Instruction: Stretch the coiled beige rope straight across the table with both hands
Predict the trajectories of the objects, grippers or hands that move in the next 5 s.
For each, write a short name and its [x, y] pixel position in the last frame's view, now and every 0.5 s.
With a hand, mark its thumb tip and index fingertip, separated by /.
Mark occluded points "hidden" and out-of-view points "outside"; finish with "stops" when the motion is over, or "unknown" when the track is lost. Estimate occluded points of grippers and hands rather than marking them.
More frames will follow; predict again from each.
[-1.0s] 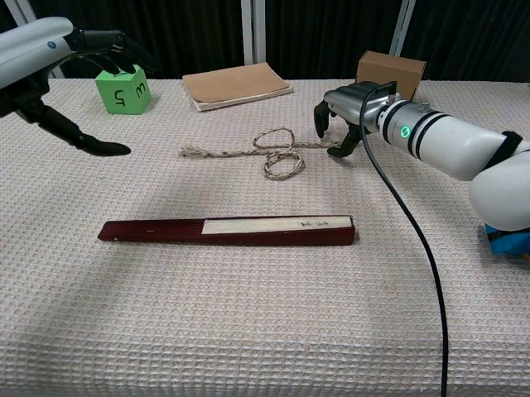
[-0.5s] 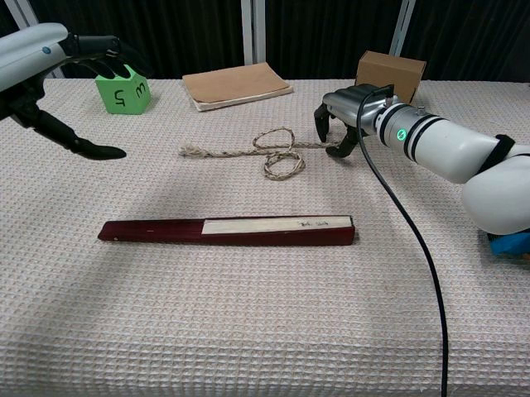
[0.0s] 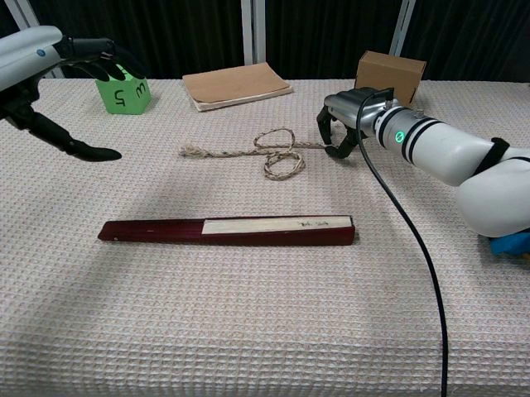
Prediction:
beige rope: [272, 152] [277, 146] [284, 141] [287, 141] [289, 141] [290, 138] [288, 138] [279, 157] [279, 162] stops
left robot hand: [121, 156]/[146, 76] [150, 156]/[171, 101] [218, 149]/[224, 127] [230, 164]/[232, 150] [233, 159]/[231, 153] [218, 145]/[216, 141] [134, 139]/[132, 134] [82, 151]/[80, 146] [60, 155]/[57, 150] [55, 160]/[61, 141] [23, 143]/[34, 104]
right robot hand: [325, 149]/[329, 144] [347, 113]/[349, 108] [360, 97]/[363, 91] [369, 99]/[372, 93] [373, 102]/[375, 96] [383, 98]/[386, 92] [456, 116]/[459, 109] [474, 141]/[478, 135] [483, 159]/[487, 154] [484, 169]/[481, 155] outside

